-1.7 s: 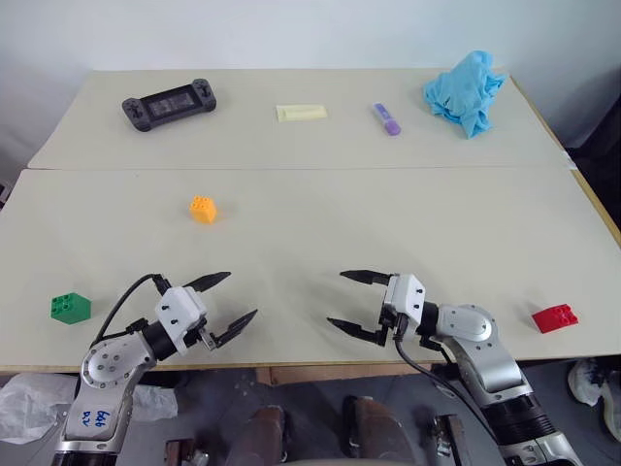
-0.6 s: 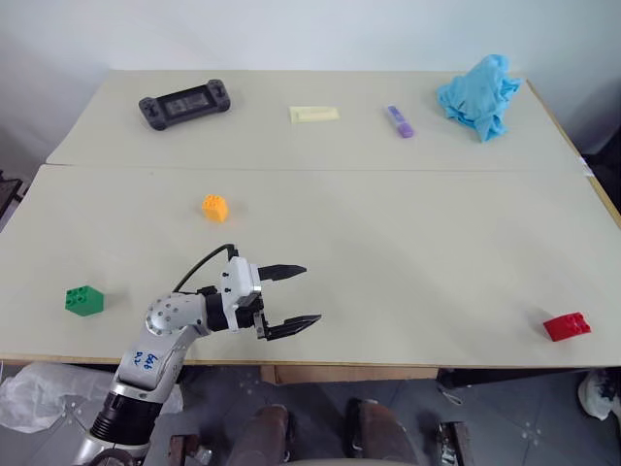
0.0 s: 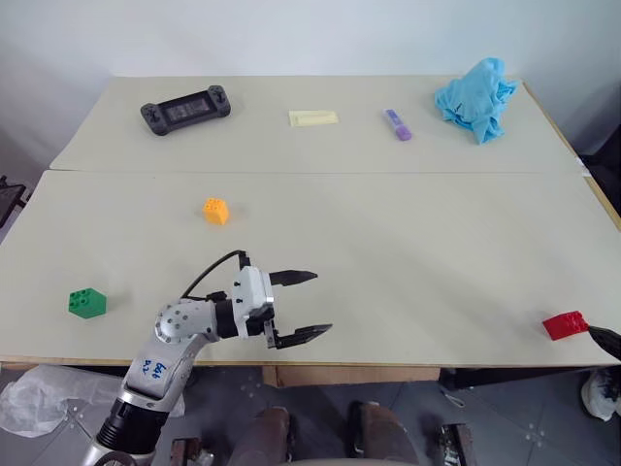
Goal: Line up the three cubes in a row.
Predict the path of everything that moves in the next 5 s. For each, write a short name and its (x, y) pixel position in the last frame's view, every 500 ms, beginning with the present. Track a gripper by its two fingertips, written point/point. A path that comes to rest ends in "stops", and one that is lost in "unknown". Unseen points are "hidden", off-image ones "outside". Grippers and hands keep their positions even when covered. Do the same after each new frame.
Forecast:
red toy block: (566, 325) (566, 327) (567, 329) (569, 330) (563, 331) (453, 277) (377, 274) (338, 281) stops
green toy block: (87, 303) (87, 303) (86, 304) (88, 304) (87, 305) (81, 307) (80, 307) (78, 307) (75, 309) (79, 304) (94, 284)
left gripper: (318, 276)/(333, 325) (324, 281)/(339, 332) (330, 285)/(344, 338) (336, 287)/(350, 341) (336, 285)/(349, 339) (288, 269)/(306, 313) (254, 268)/(277, 307) (226, 266)/(255, 301) (159, 293)/(202, 312) (55, 360)/(112, 350) (72, 319)/(120, 315)
right gripper: (619, 297)/(586, 326) (609, 297)/(574, 316) (597, 297)/(563, 307) (591, 312)/(553, 327) (577, 323)/(550, 334) (459, 265)/(448, 287) (378, 260)/(376, 284) (341, 258)/(343, 289) (343, 249)/(345, 293) (338, 253)/(340, 305) (345, 253)/(345, 304)

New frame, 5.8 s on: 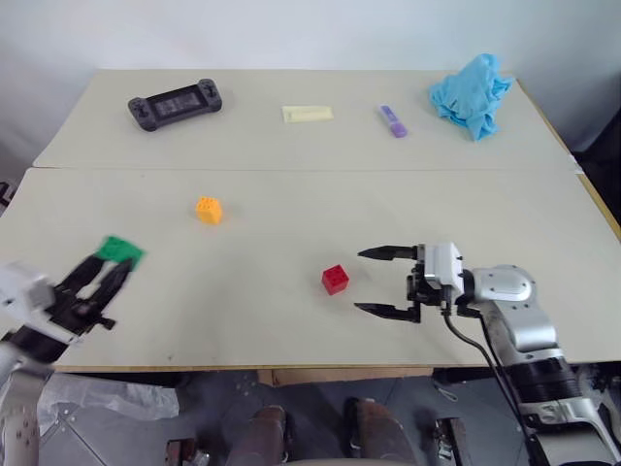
green toy block: (119, 253) (265, 292) (295, 276) (295, 276) (289, 277) stops
orange toy block: (209, 210) (199, 213) (215, 208) (214, 207) (207, 209) (213, 208) (208, 209) (209, 211) (219, 212) (228, 264) (237, 271)
left gripper: (100, 253)/(132, 258) (262, 281)/(267, 304) (293, 263)/(296, 285) (296, 262)/(292, 301) (209, 253)/(227, 289) (84, 292)/(133, 291) (157, 213)/(198, 219) (188, 203)/(219, 213) (211, 205)/(228, 222) (227, 252)/(232, 276) (233, 253)/(235, 284)
right gripper: (357, 253)/(354, 304) (406, 256)/(394, 303) (428, 284)/(412, 332) (416, 272)/(400, 320) (408, 233)/(387, 278) (388, 202)/(363, 243) (374, 203)/(350, 247) (381, 209)/(357, 252) (397, 218)/(373, 261) (418, 228)/(393, 271) (415, 233)/(394, 277)

